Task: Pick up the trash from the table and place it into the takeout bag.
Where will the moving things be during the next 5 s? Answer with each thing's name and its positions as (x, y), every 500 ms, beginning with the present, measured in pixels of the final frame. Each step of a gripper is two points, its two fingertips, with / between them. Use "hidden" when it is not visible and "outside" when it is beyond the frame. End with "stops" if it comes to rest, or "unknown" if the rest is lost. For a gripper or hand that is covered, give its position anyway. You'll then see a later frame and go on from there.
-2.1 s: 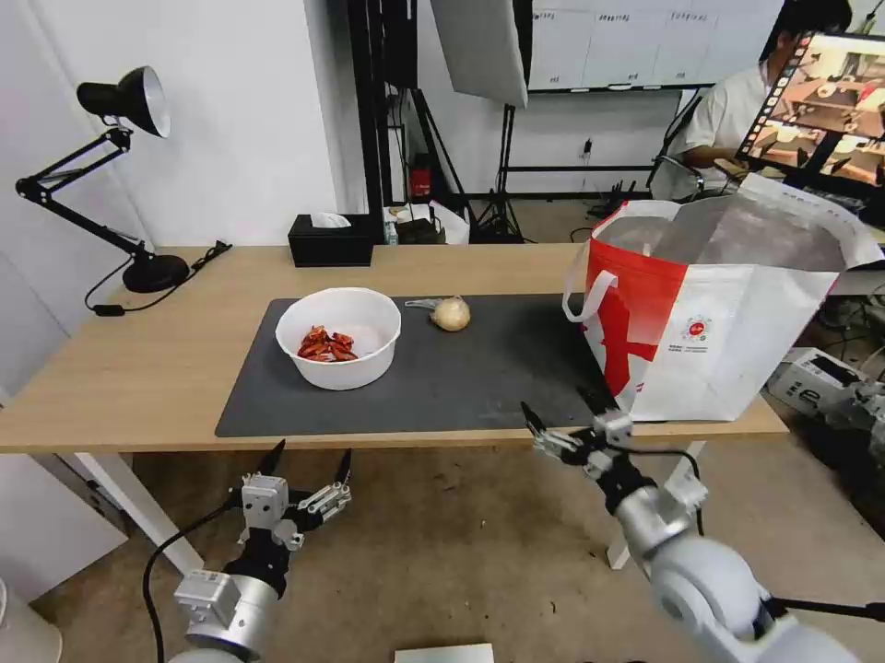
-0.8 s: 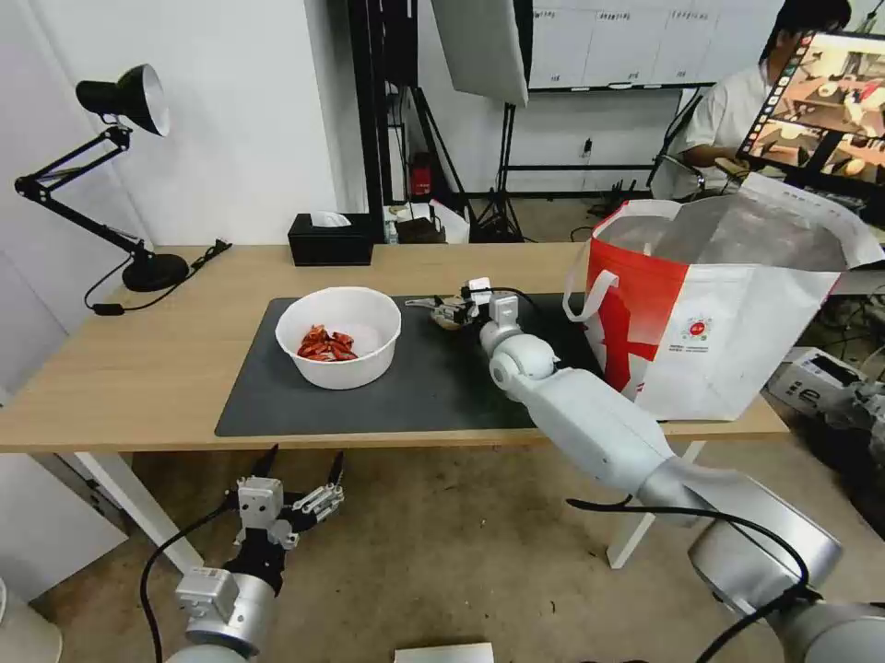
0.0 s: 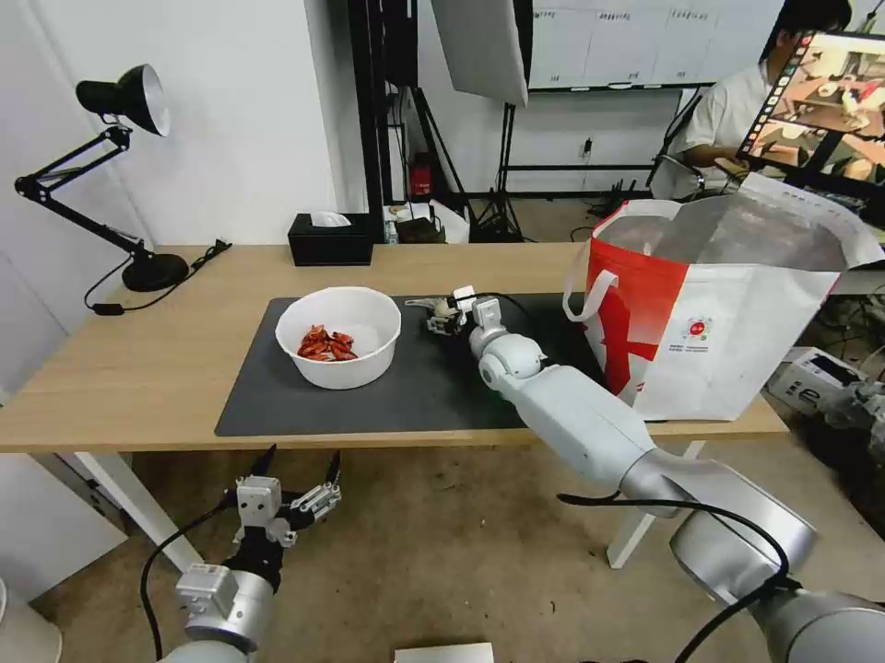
round beige food scrap: (449, 314) (451, 309) (477, 276) (559, 191) (631, 172) (687, 174) (686, 186) hidden hidden hidden hidden
robot's left gripper: (272, 449)/(339, 453) (269, 449)/(337, 452) (270, 448)/(338, 451) (274, 450)/(342, 453) (286, 447)/(354, 452) (291, 448)/(360, 453) (295, 448)/(363, 454) (294, 446)/(363, 452) (294, 446)/(363, 451) (277, 447)/(348, 450) (276, 448)/(347, 452)
robot's right gripper: (469, 297)/(429, 310) (459, 308)/(442, 313) (475, 276)/(471, 277) (544, 190)/(538, 191) (678, 136)/(672, 137) (698, 167)/(670, 171) (716, 187)/(647, 195) (717, 191)/(640, 199) (676, 218)/(604, 225) (622, 305)/(555, 317) (616, 398)/(552, 405)

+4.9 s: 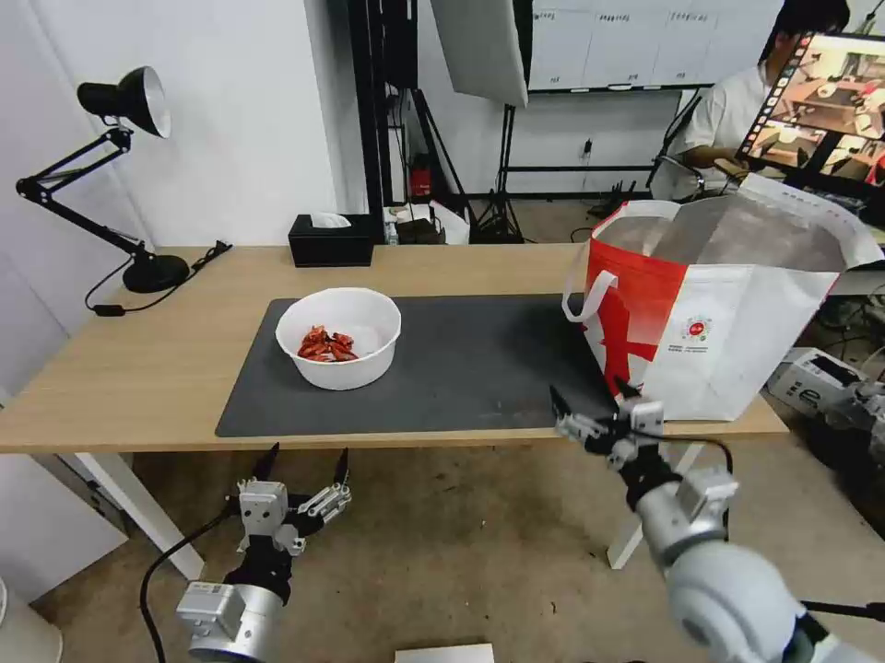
white plastic bowl with crayfish shells: (339, 337) (339, 337) (339, 337) (339, 337) (339, 337) (339, 337) (339, 337) (339, 337) (339, 337) (344, 341) (337, 290)
robot's left gripper: (275, 448)/(346, 451) (277, 449)/(349, 452) (277, 449)/(349, 452) (266, 441)/(336, 443) (241, 370)/(306, 372) (239, 308)/(297, 314) (265, 329)/(314, 332) (271, 327)/(316, 326) (288, 329)/(307, 328) (297, 326)/(298, 326) (282, 262)/(282, 262)
robot's right gripper: (618, 380)/(553, 388) (614, 435)/(551, 440) (615, 443)/(553, 448) stops

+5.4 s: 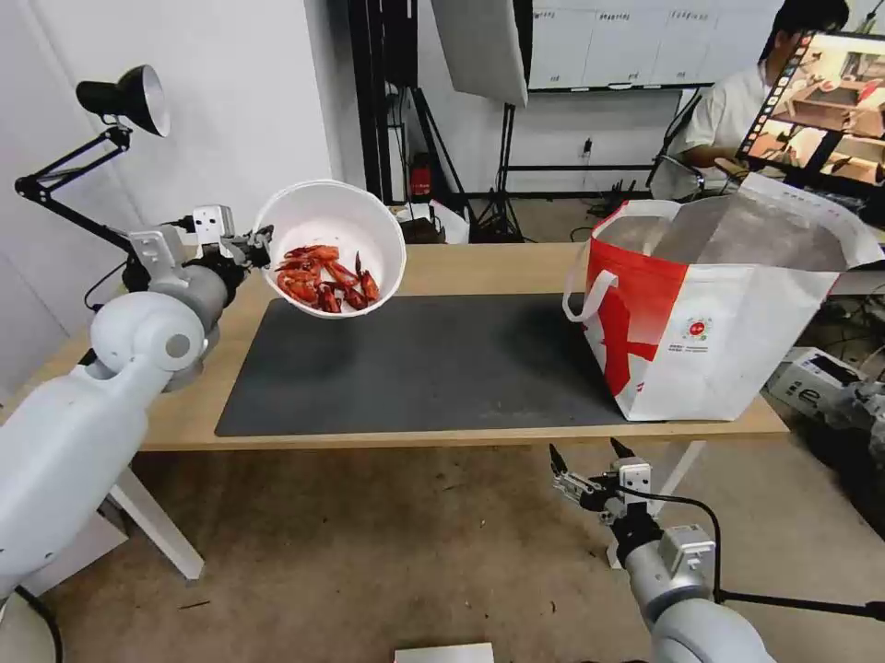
white plastic bowl with crayfish shells: (330, 249) (403, 216) (478, 191) (568, 193) (657, 194) (695, 207) (701, 228) hidden hidden hidden hidden
robot's left gripper: (269, 225)/(269, 225) (293, 208)/(293, 208) (428, 146)/(428, 146) (543, 107)/(543, 107) (617, 132)/(618, 132) (634, 160)/(635, 160) (651, 190)/(652, 191) (658, 207)/(691, 219) (625, 191)/(692, 213) (552, 179)/(620, 200) (461, 202)/(527, 214)

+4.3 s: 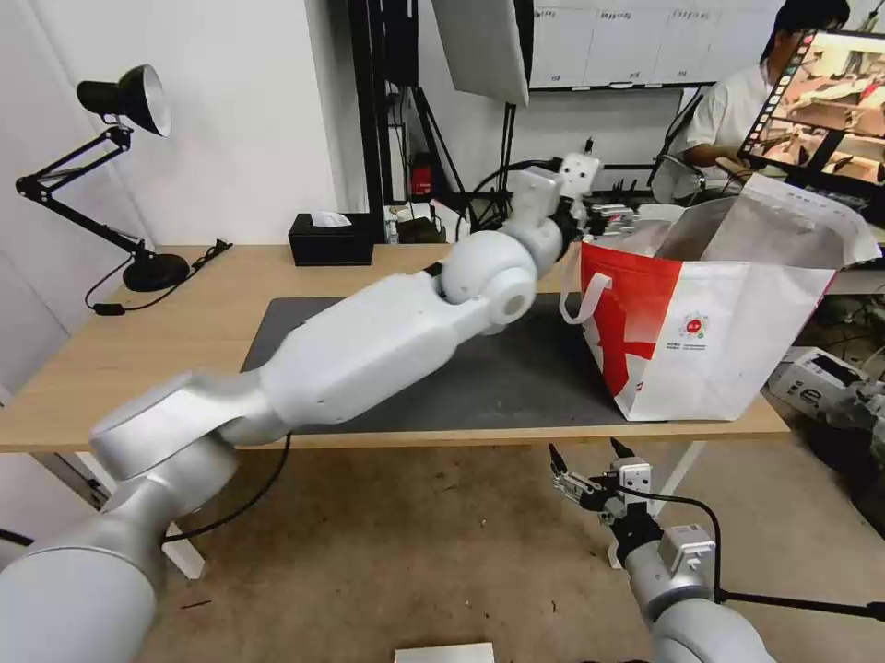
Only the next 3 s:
robot's left gripper: (573, 179)/(640, 200) (500, 194)/(566, 210) (384, 232)/(448, 240) (290, 312)/(359, 316) (234, 388)/(311, 387) (242, 434)/(317, 433) (264, 457)/(333, 456)

